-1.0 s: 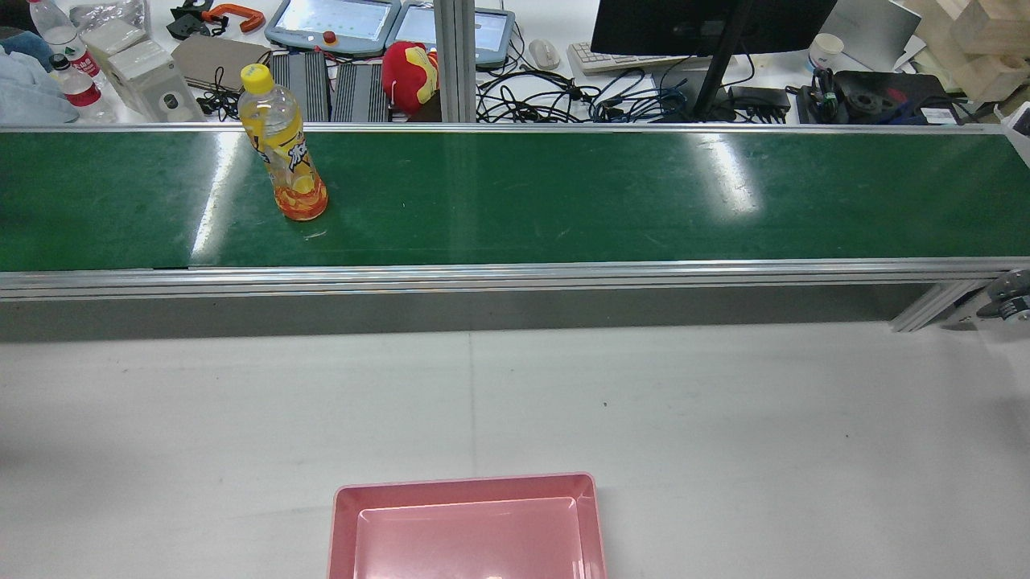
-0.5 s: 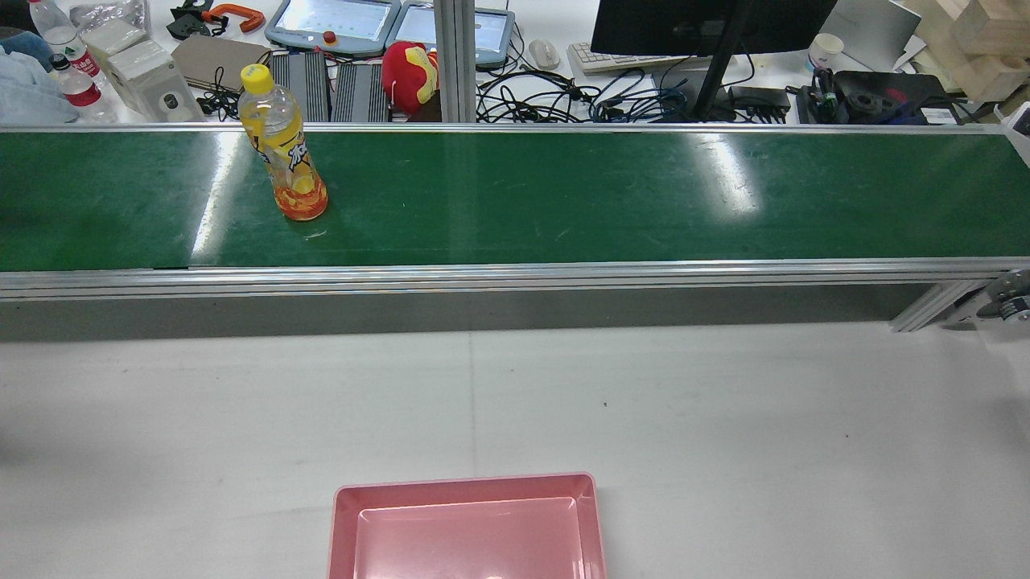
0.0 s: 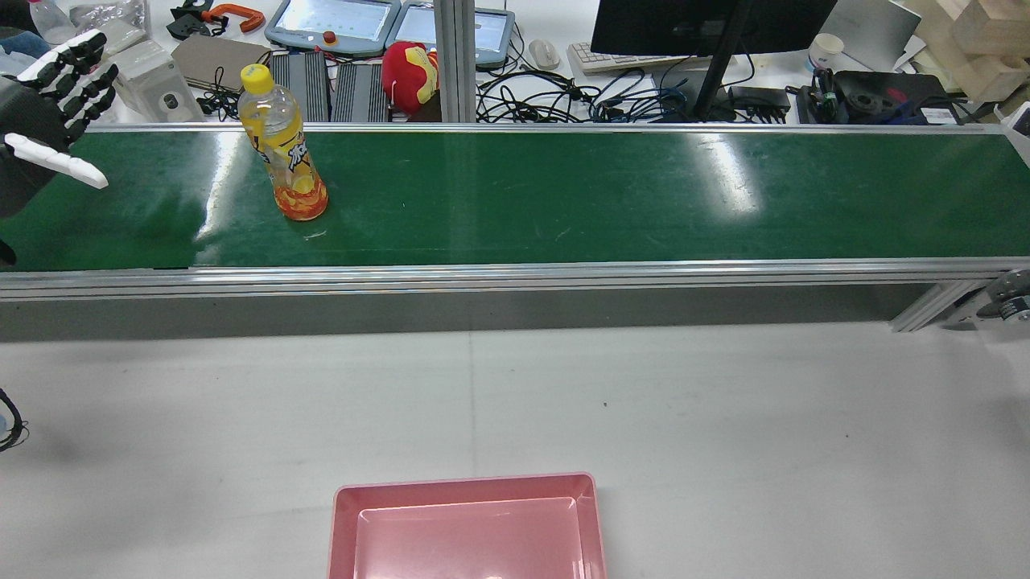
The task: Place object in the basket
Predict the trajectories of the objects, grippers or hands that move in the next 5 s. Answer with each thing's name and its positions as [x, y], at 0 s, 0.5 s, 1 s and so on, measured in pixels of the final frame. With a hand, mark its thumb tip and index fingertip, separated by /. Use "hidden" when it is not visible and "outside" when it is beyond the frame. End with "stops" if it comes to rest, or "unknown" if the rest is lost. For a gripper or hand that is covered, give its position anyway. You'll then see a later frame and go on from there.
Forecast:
yellow-capped drink bottle: [285, 145] [285, 145] [285, 145] [285, 145] [285, 145] [286, 141] [308, 159] [360, 213] [413, 277] [465, 418] [458, 460]
five-fingered robot hand: [105, 183]/[103, 35] [198, 188]/[196, 45] [246, 196]/[244, 56] [278, 188]/[275, 54] [298, 178]/[293, 51] [305, 166]/[316, 64] [323, 175]/[357, 103] [377, 236]/[409, 170] [430, 306]/[461, 245] [482, 458]/[516, 381] [475, 508]/[516, 400]

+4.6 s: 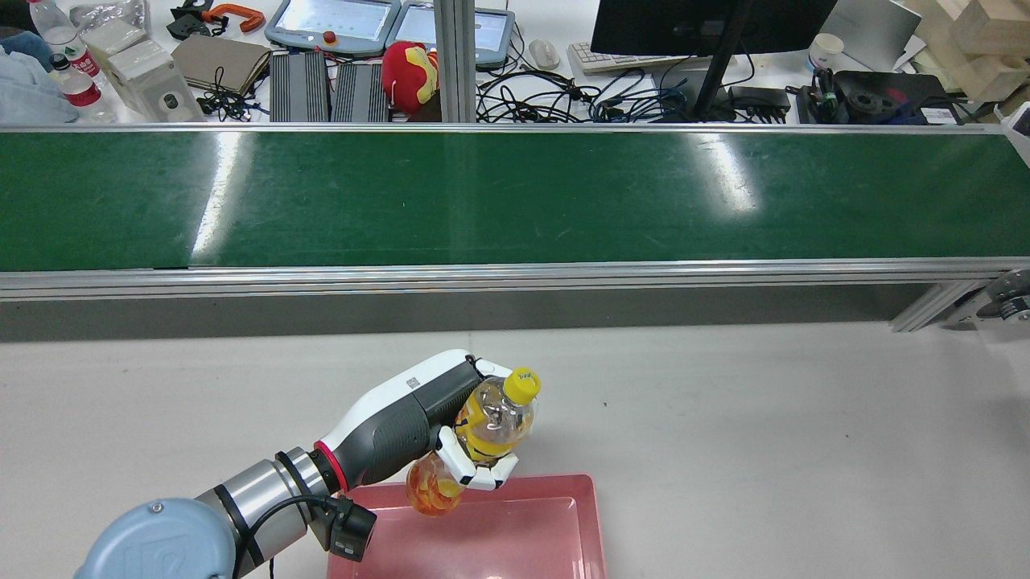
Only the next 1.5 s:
yellow-capped drink bottle: [473, 441] [455, 463] [437, 486] [419, 509]
five-fingered robot hand: [491, 482]/[525, 404] [471, 514]/[514, 399] [452, 545]/[504, 394] [432, 576]/[493, 389]

